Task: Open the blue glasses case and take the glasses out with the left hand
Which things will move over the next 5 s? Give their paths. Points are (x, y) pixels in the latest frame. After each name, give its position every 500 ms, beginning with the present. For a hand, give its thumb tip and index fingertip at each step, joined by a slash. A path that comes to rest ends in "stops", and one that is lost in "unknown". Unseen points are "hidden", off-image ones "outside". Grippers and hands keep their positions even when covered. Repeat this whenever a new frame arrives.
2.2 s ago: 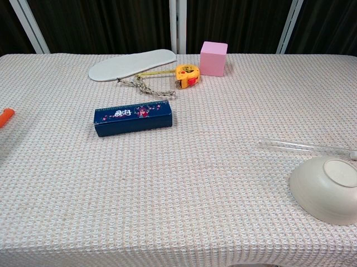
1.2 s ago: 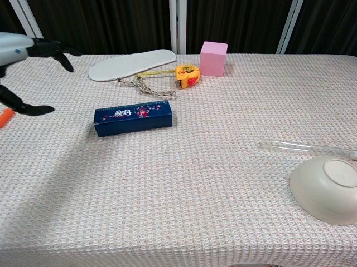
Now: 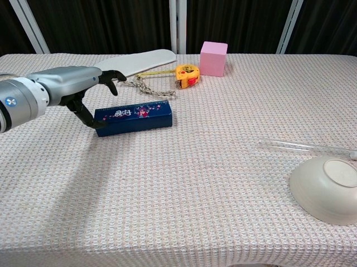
blue glasses case: (133, 118) (133, 118) (133, 118) (133, 118) (133, 118) (133, 117) (135, 116) (139, 114) (143, 114) (148, 116) (151, 117)
left robot hand: (107, 125)/(116, 95) (112, 124)/(120, 98) (110, 123)/(117, 99) (110, 122)/(115, 102) (111, 123)/(114, 104) (111, 121)/(113, 106) (115, 118)/(114, 107) (119, 113)/(110, 111) (122, 110)/(103, 119) (125, 104)/(107, 120) (127, 98)/(112, 119)

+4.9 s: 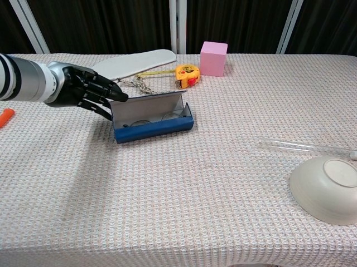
blue glasses case: (152, 118) (148, 115) (147, 112) (148, 110) (149, 111) (150, 112) (151, 114) (147, 118) stops
left robot hand: (127, 98)/(112, 119) (126, 100)/(110, 118) (123, 71)/(112, 85) (115, 76)/(122, 65) (102, 111)/(114, 100) (99, 134)/(112, 125) (100, 147)/(112, 139) (97, 159)/(106, 153) (119, 129)/(135, 116) (159, 123)/(171, 111) (174, 118)/(184, 107)

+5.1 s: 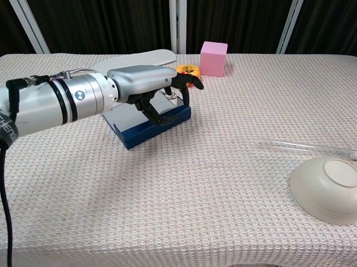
blue glasses case: (147, 118) (147, 118) (132, 116) (108, 110) (96, 111) (90, 116) (85, 123) (83, 131) (85, 134) stops
thin-framed glasses: hidden hidden (145, 116) (122, 108) (112, 106) (103, 108) (94, 111) (84, 117) (82, 120) stops
knotted beige rope: (145, 88) (145, 88) hidden (146, 90) (133, 89) (126, 88) stops
left robot hand: (177, 117)/(187, 106) (181, 130)/(193, 117) (160, 117)/(170, 104) (133, 104)/(143, 93) (123, 95)/(125, 89) (115, 89)/(109, 90) (102, 92)/(93, 92) (87, 102)/(78, 99) (86, 105)/(82, 98) (85, 108)/(82, 97) (82, 112)/(77, 100)

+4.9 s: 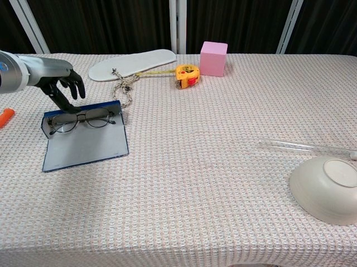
blue glasses case: (85, 135) (85, 135) (85, 134) (89, 130) (90, 124) (88, 118) (88, 115) (83, 117) (80, 118) stops
thin-framed glasses: (82, 120) (82, 120) (82, 119) (84, 116) (87, 110) (87, 105) (78, 120) (63, 138) (59, 138) stops
left robot hand: (80, 110)/(75, 98) (85, 113)/(80, 103) (86, 111)/(81, 103) (88, 108)/(84, 102) (89, 103)/(89, 96) (90, 95)/(92, 87) (91, 91)/(93, 83) (87, 94)/(89, 81) (81, 100)/(85, 78) (77, 108)/(86, 78) (57, 131)/(69, 97)

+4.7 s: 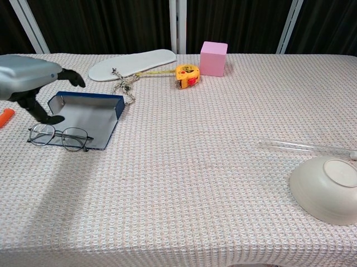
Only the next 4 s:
thin-framed glasses: (59, 137) (59, 137) (59, 137) (55, 141) (53, 143) (70, 143) (100, 161) (109, 172) (109, 172)
left robot hand: (64, 118)/(76, 86) (54, 137)/(65, 103) (54, 145)/(70, 119) (54, 146)/(63, 132) (55, 146)/(58, 141) (72, 147)/(75, 141) (100, 162)/(103, 156) (104, 168)/(117, 143) (56, 124)/(73, 78)

